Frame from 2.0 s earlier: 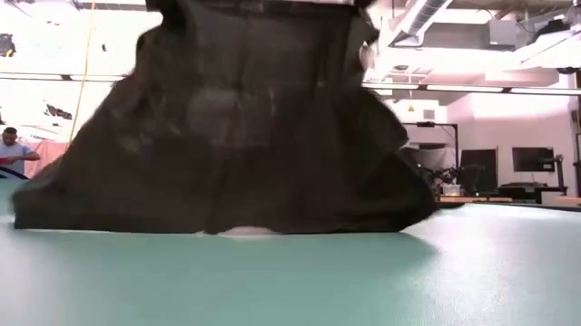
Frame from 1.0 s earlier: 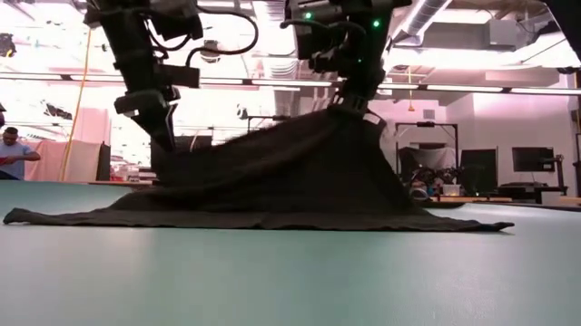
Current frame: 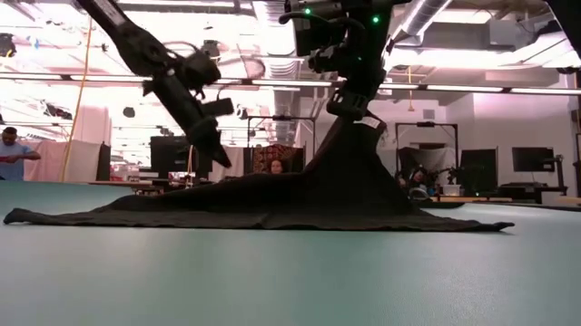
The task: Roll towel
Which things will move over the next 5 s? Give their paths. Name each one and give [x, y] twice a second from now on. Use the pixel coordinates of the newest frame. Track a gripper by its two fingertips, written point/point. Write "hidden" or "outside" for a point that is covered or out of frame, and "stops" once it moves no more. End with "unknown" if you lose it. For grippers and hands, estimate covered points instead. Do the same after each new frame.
black towel: [292, 197] [292, 197] [292, 197] [292, 197] [288, 193] [281, 187] [276, 181] [270, 176] [264, 174] [260, 177] [259, 177]
left gripper: [225, 168]/[231, 165] [205, 189]/[217, 188] [203, 191]/[213, 190] [204, 187]/[211, 186] [201, 164]/[205, 163] [194, 128]/[198, 127] [175, 120]/[179, 119] [156, 112]/[161, 111] [139, 101]/[143, 101] [130, 115]/[134, 114] [122, 104]/[126, 104]
right gripper: [342, 125]/[349, 126] [342, 125]/[349, 126] [342, 125]/[348, 126] [342, 125]/[348, 126] [341, 124]/[347, 125] [340, 121]/[347, 122] [345, 110]/[351, 111] [349, 99]/[355, 100] [360, 92]/[366, 93] [373, 99]/[379, 99] [381, 107]/[386, 107]

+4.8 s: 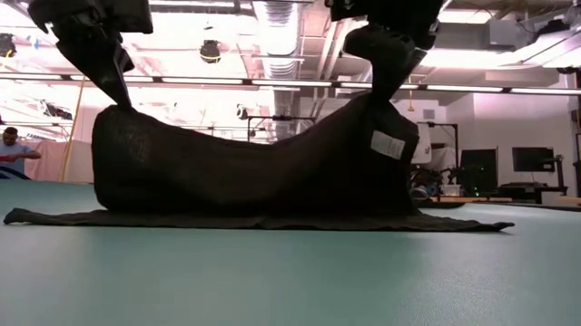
black towel: [260, 177] [259, 179] [238, 187] [263, 210] [271, 216] [271, 216] [271, 216] [271, 216] [278, 214] [272, 216] [270, 217]
left gripper: [126, 110]/[131, 110] [115, 95]/[119, 94] [100, 79]/[107, 77] [81, 119]/[102, 123] [109, 147]/[126, 149] [139, 166]/[149, 164] [131, 179]/[145, 180] [123, 192]/[142, 197] [125, 193]/[143, 197] [119, 197]/[137, 199] [113, 198]/[132, 201]
right gripper: [377, 103]/[382, 103] [387, 112]/[393, 112] [398, 112]/[406, 113] [400, 117]/[408, 119] [414, 134]/[421, 134] [428, 155]/[435, 154] [432, 188]/[440, 188] [436, 220]/[446, 221] [434, 192]/[441, 196] [463, 197]/[473, 200] [443, 200]/[453, 202]

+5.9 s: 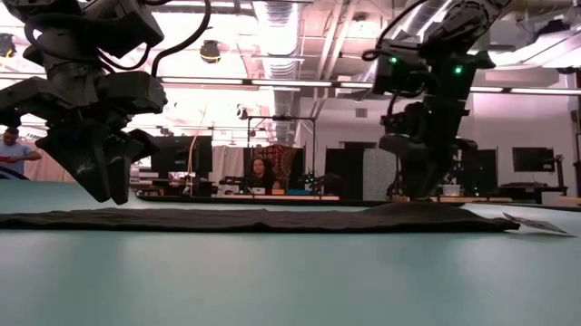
black towel: [265, 219] [265, 219] [265, 219] [267, 219] [273, 219] [279, 218] [282, 218] [287, 219] [289, 214] [286, 217] [286, 218]
left gripper: [103, 202]/[122, 205] [103, 202]/[122, 205] [103, 202]/[122, 205] [106, 201]/[124, 204] [114, 198]/[131, 201] [121, 195]/[138, 198] [116, 217]/[123, 216] [118, 218]/[124, 217] [123, 216]/[129, 216] stops
right gripper: [407, 205]/[418, 205] [403, 207]/[417, 207] [402, 209]/[416, 209] [406, 211]/[420, 211] [410, 209]/[420, 209] [415, 208]/[421, 208] [417, 208]/[423, 208] [427, 208]/[433, 208] [424, 191]/[432, 191] [426, 194]/[438, 194] [444, 210]/[451, 210]

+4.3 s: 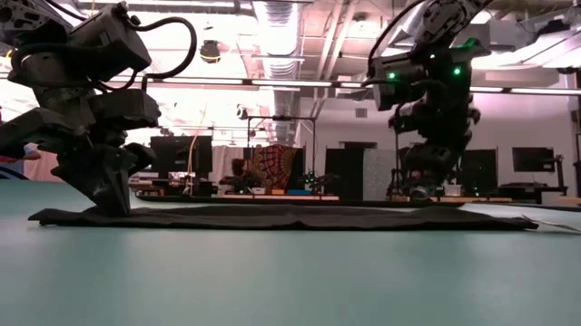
black towel: [286, 217] [286, 217] [286, 219] [285, 219] [285, 219] [285, 219] [285, 219] [287, 219] [279, 220] [261, 223] [261, 223]
left gripper: [123, 216]/[129, 216] [123, 216]/[129, 216] [123, 216]/[129, 216] [123, 216]/[129, 216] [123, 216]/[129, 216] [144, 202]/[150, 201] [199, 166]/[204, 164] [217, 172]/[222, 169] [197, 214]/[203, 213] [226, 184]/[232, 181] [258, 149]/[263, 145]
right gripper: [420, 187]/[435, 187] [435, 203]/[443, 203] [445, 210]/[451, 210] [436, 202]/[443, 202] [438, 204]/[444, 204] [426, 206]/[433, 206] [392, 183]/[399, 186] [382, 189]/[389, 193] [391, 214]/[397, 215] [375, 186]/[382, 188] [371, 177]/[379, 180]

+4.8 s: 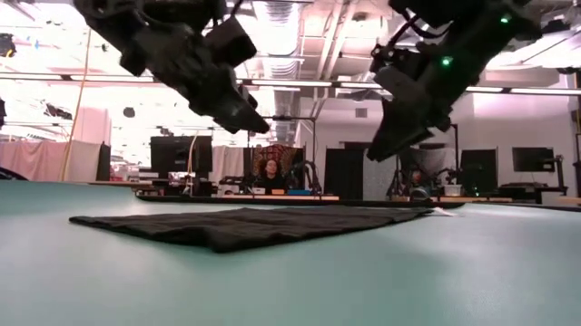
black towel: [261, 223] [261, 223] [274, 226] [296, 238] [313, 248] stops
left gripper: [264, 133]/[270, 129] [250, 173]/[254, 169] [252, 200]/[259, 197] [251, 209]/[258, 206] [248, 174]/[254, 171] [228, 173]/[248, 172] [230, 190]/[251, 188] [235, 205]/[254, 202] [235, 212]/[253, 210] [230, 217]/[250, 214] [232, 219]/[249, 216]
right gripper: [368, 158]/[377, 161] [375, 206]/[381, 208] [384, 212]/[390, 214] [376, 198]/[382, 200] [375, 179]/[381, 182] [398, 184]/[403, 188] [412, 184]/[418, 188] [421, 187]/[427, 192] [421, 204]/[426, 210] [413, 218]/[417, 223] [410, 221]/[415, 225]

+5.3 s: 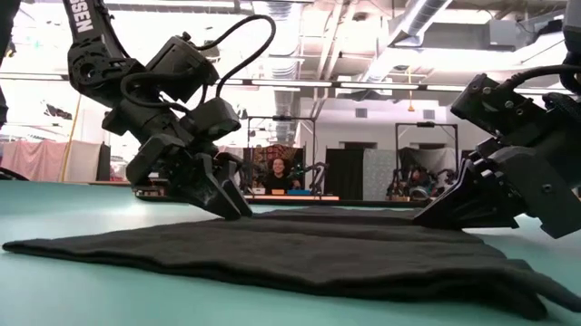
black towel: [318, 246] [318, 246] [322, 243] [326, 241] stops
left gripper: [237, 219]/[251, 216] [243, 204]/[256, 202] [242, 208]/[252, 206] [241, 212]/[249, 210] [239, 216]/[245, 213] [239, 214]/[246, 211] [243, 209]/[252, 206] [245, 203]/[255, 200] [247, 196]/[259, 193] [249, 192]/[263, 189] [251, 193]/[266, 189]
right gripper: [412, 220]/[418, 225] [412, 220]/[418, 225] [410, 211]/[415, 216] [408, 202]/[413, 206] [406, 198]/[411, 203] [407, 212]/[412, 217] [410, 216]/[415, 221] stops

